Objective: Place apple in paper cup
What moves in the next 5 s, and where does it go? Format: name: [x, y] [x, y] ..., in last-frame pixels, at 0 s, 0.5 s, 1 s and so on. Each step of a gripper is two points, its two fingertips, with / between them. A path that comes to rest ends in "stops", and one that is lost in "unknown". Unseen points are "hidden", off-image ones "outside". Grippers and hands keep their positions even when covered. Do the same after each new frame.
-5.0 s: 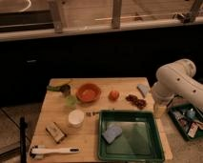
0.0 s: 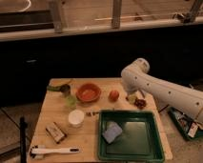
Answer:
robot's right gripper: [132, 103]/[122, 85] [131, 101]/[121, 84] [130, 100]/[119, 84] [129, 99]/[117, 83] [128, 98]/[115, 83] [127, 97]/[113, 84] [126, 97]/[112, 84] [125, 97]/[110, 85] [123, 97]/[108, 86] [122, 98]/[107, 87] [121, 98]/[106, 88]

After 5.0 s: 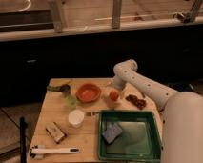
red apple: [114, 95] [111, 95] [107, 96] [104, 96] [101, 96] [98, 96] [94, 96] [91, 96] [88, 96] [85, 96] [82, 96]
robot's right gripper: [121, 98]/[106, 88] [121, 99]/[106, 88] [120, 99]/[106, 89] [119, 98]/[107, 90] [116, 96]/[109, 91] [113, 93]/[109, 91] [108, 92]/[105, 90] [104, 92]/[102, 91] [97, 93]/[93, 92] [88, 95]/[83, 94] [82, 97]/[78, 96]

